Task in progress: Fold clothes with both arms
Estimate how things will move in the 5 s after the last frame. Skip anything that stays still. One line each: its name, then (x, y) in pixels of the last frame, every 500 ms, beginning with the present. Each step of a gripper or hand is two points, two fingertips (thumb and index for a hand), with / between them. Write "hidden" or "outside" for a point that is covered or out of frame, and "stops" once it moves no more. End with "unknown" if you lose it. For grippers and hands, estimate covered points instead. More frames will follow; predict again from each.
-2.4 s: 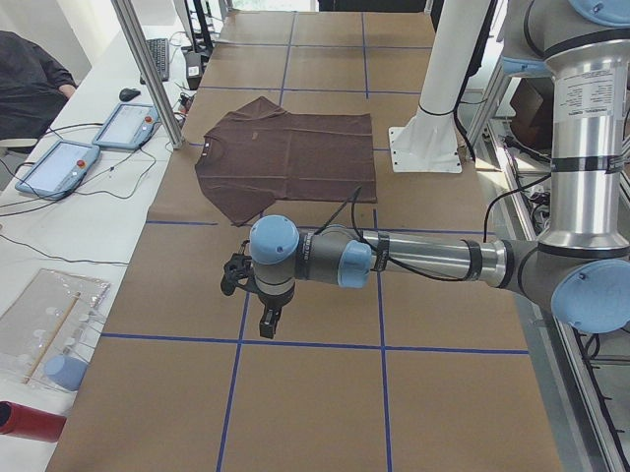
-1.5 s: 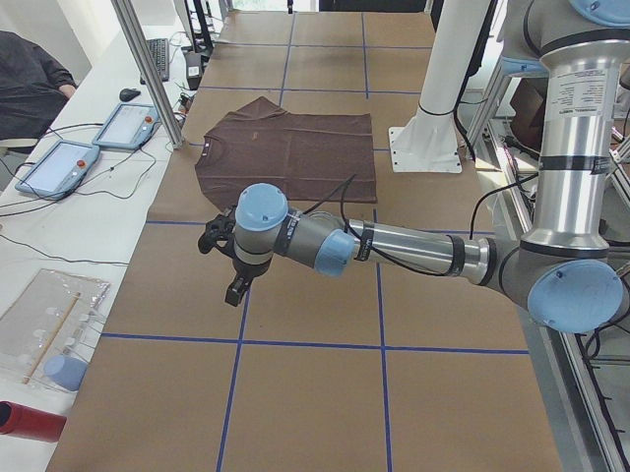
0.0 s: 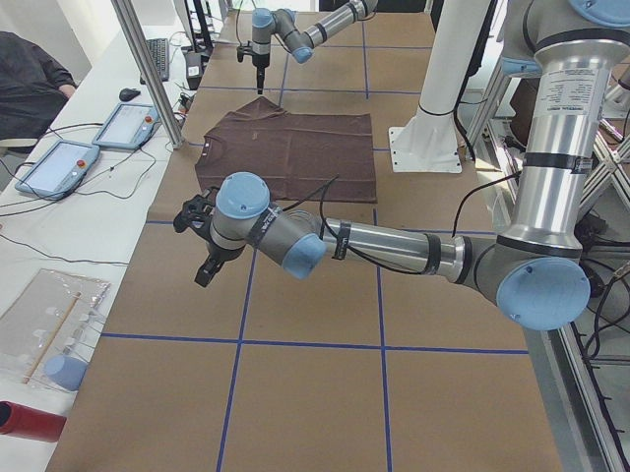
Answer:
robot's left gripper: (206, 280)/(228, 251) (205, 278)/(227, 250) (202, 276)/(225, 248) (201, 275)/(224, 247) (200, 275)/(223, 247) (197, 275)/(220, 248) (195, 275)/(218, 248) (194, 272)/(215, 243) (197, 251)/(214, 223) (212, 224)/(220, 199) (228, 214)/(230, 193)
robot's right gripper: (261, 94)/(262, 84) (261, 100)/(261, 89) (264, 104)/(265, 94) (264, 104)/(264, 97) (261, 100)/(261, 100) (251, 101)/(251, 101) (245, 112)/(245, 111) (246, 119)/(244, 113) (248, 112)/(247, 102) (261, 83)/(263, 73) (270, 70)/(272, 61)

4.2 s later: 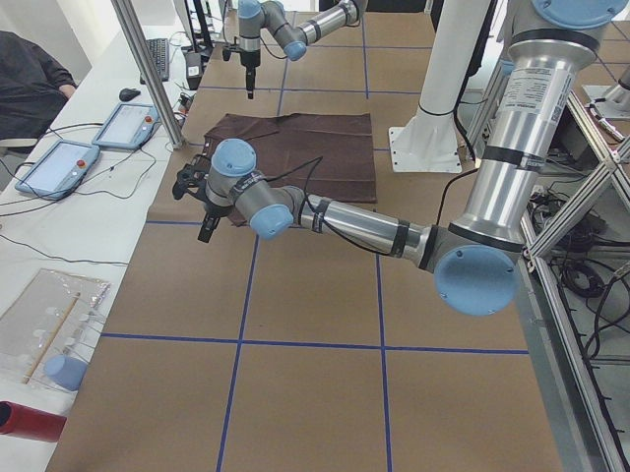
robot's left gripper: (204, 238)/(217, 211) (217, 216)/(222, 193) (231, 218)/(232, 197) (234, 227)/(235, 207) (239, 228)/(240, 211) (239, 226)/(240, 213) (240, 216)/(240, 215) (235, 192)/(235, 192) (235, 170)/(235, 170) (243, 159)/(243, 159) (252, 162)/(251, 149)
robot's right gripper: (252, 100)/(253, 90) (267, 74)/(269, 65) (270, 70)/(272, 61) (272, 72)/(274, 63) (272, 74)/(274, 64) (273, 74)/(274, 65) (273, 74)/(275, 65) (274, 75)/(276, 66) stops

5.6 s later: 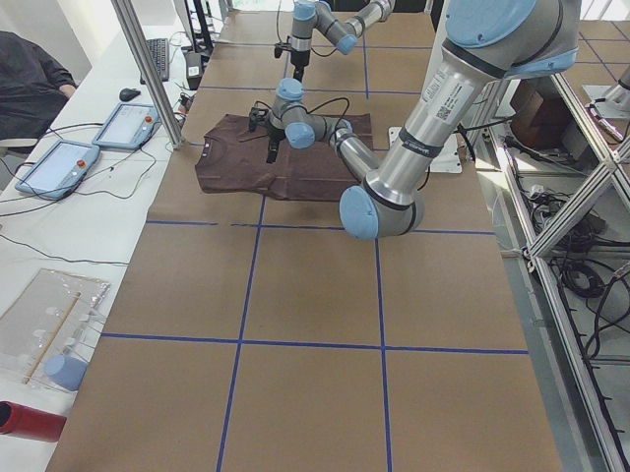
robot's left gripper: (269, 163)/(272, 144) (277, 165)/(280, 146) (277, 166)/(281, 147) (277, 166)/(281, 147) (277, 166)/(281, 147) (277, 166)/(280, 147) (279, 170)/(282, 151) (314, 184)/(312, 162) (358, 194)/(350, 176) (374, 201)/(364, 184) (376, 205)/(367, 189)
robot's right gripper: (297, 97)/(300, 88) (341, 112)/(344, 103) (359, 117)/(362, 106) (366, 120)/(368, 109) (367, 120)/(369, 113) (368, 117)/(368, 117) (367, 114)/(367, 114) (364, 110)/(364, 110) stops

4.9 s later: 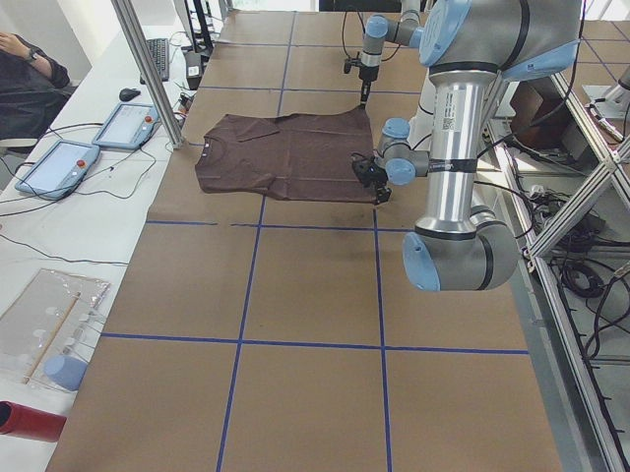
dark brown T-shirt: (287, 156) (288, 156) (290, 156) (306, 155) (314, 155) (312, 155) (306, 156) (294, 158) (283, 160) stops
robot's left gripper: (376, 204)/(367, 188) (374, 205)/(368, 194) (374, 200)/(373, 200) (385, 182)/(385, 181) (409, 161)/(409, 161) (396, 154)/(396, 153) (352, 149)/(352, 148) (303, 158)/(303, 158) (271, 181)/(271, 181) (261, 196)/(261, 196) (256, 188)/(256, 188)
robot's right gripper: (363, 109)/(363, 109) (363, 109)/(363, 109) (362, 108)/(362, 108) (366, 98)/(366, 98) (382, 84)/(382, 84) (372, 82)/(372, 82) (327, 81)/(327, 81) (291, 89)/(291, 89) (262, 99)/(262, 99) (252, 101)/(253, 101) (247, 104)/(248, 103)

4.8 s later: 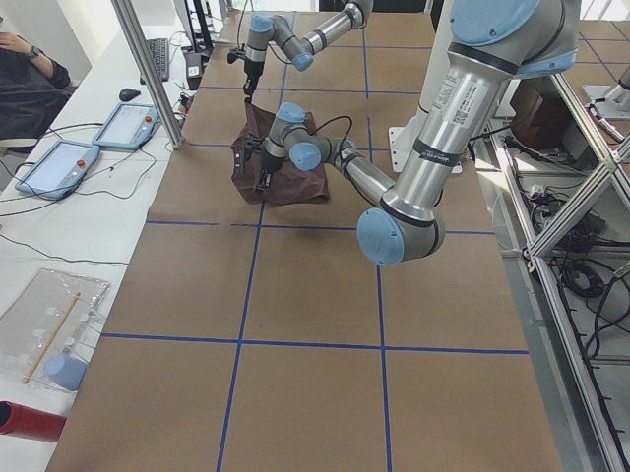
dark brown T-shirt: (281, 159) (281, 159) (281, 161) (281, 162) (281, 162) (281, 163) (281, 163) (284, 161) (299, 149) (313, 138) (325, 129)
person's hand with wristwatch: (2, 33)/(0, 39) (2, 33)/(0, 39) (2, 34)/(0, 39) (4, 37)/(1, 42) (7, 42)/(2, 45) (10, 46)/(3, 49) stops
robot's left gripper: (259, 192)/(259, 192) (254, 188)/(254, 187) (254, 187)/(254, 186) (253, 185)/(254, 176) (255, 177)/(256, 159) (256, 174)/(257, 156) (257, 171)/(258, 152) (257, 168)/(259, 149) (258, 166)/(259, 147) (260, 165)/(261, 145) (266, 161)/(268, 142)
robot's right gripper: (250, 102)/(250, 102) (247, 104)/(247, 104) (247, 106)/(247, 105) (249, 109)/(253, 104) (273, 107)/(277, 100) (297, 115)/(300, 106) (305, 120)/(307, 111) (306, 119)/(307, 116) (316, 107)/(316, 107) (359, 92)/(359, 92) (392, 98)/(391, 94)

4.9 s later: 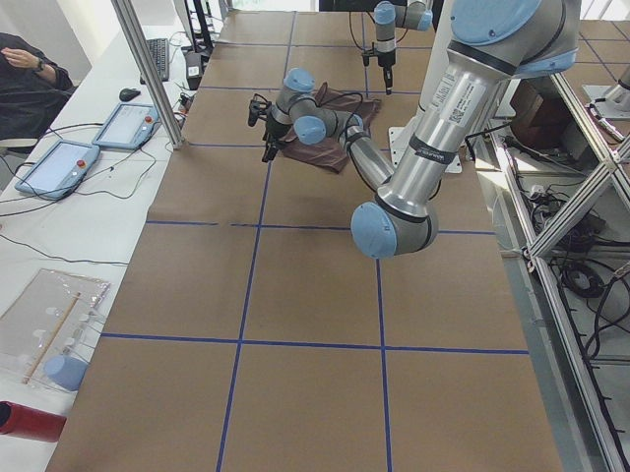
dark brown T-shirt: (325, 129) (325, 129) (325, 129) (325, 129) (325, 129) (322, 130) (320, 131) (309, 138) (295, 148) (292, 149) (290, 149)
person's hand with wristwatch: (10, 48)/(1, 51) (12, 47)/(3, 51) (14, 45)/(6, 49) (18, 28)/(15, 25) (21, 12)/(25, 2) (20, 21)/(19, 16) (19, 33)/(12, 34) (12, 33)/(7, 37) (4, 31)/(1, 35) stops
robot's left gripper: (264, 161)/(266, 142) (295, 166)/(293, 147) (341, 175)/(331, 159) (345, 174)/(335, 160) (343, 175)/(336, 165) (339, 171)/(339, 170) (330, 170)/(330, 170) (294, 181)/(294, 180) (240, 176)/(240, 176) (225, 163)/(225, 162) (219, 168)/(219, 153)
robot's right gripper: (389, 95)/(389, 94) (377, 97)/(376, 90) (356, 88)/(358, 84) (353, 87)/(354, 82) (352, 86)/(354, 82) (352, 86)/(354, 82) (352, 86)/(354, 82) (351, 86)/(353, 81) (351, 85)/(353, 81) (350, 86)/(352, 82) (346, 89)/(349, 85)

